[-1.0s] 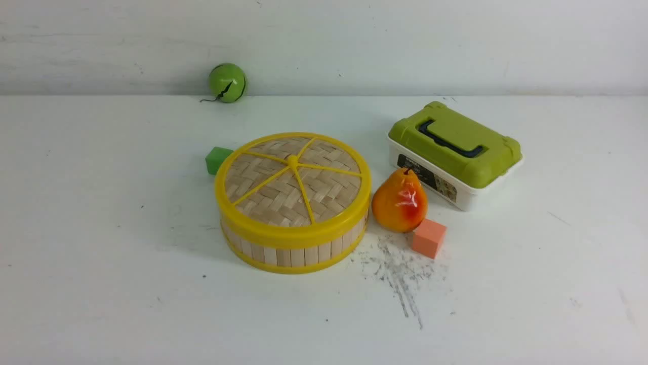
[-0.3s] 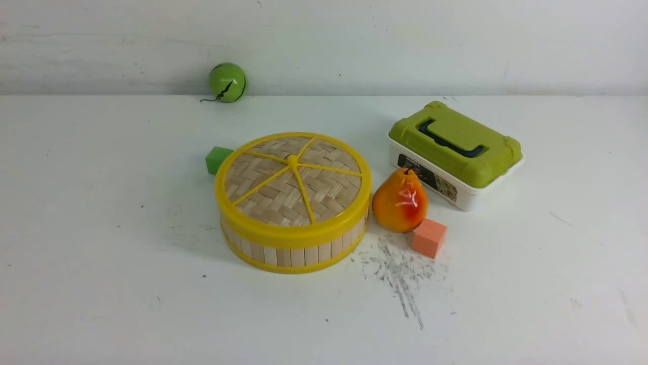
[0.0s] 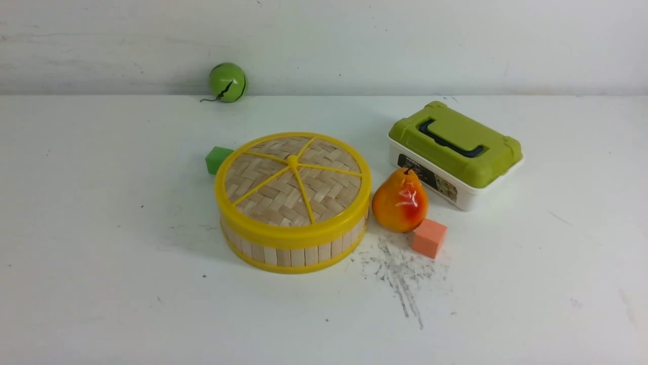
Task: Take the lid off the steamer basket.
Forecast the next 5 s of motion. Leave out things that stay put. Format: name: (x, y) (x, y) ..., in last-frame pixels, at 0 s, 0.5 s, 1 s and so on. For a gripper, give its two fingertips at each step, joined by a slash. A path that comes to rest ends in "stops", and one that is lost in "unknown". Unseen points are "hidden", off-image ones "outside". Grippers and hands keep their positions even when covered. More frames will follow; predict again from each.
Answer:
woven steamer lid with yellow rim: (294, 188) (294, 188) (294, 188) (294, 188) (294, 188) (294, 188) (294, 188) (294, 188) (289, 177) (266, 123) (243, 69)
robot's left gripper: outside outside outside outside outside (160, 303)/(160, 303) (220, 201)/(220, 201) (275, 140)/(288, 142) (284, 146)/(309, 150) (293, 160)/(301, 162) (286, 79)/(295, 80)

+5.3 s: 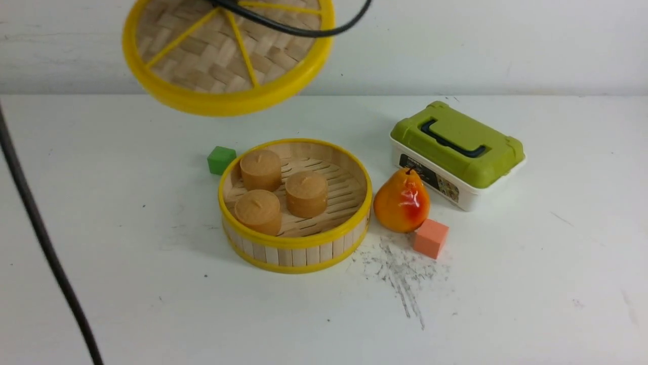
woven steamer lid with yellow rim: (229, 36) (111, 141) (103, 223) (117, 235) stops
robot's left gripper: outside (66, 106)/(78, 106) (101, 208)/(110, 206) (94, 201)/(120, 194) outside (17, 232)/(17, 232) (63, 304)/(63, 304) outside outside outside outside

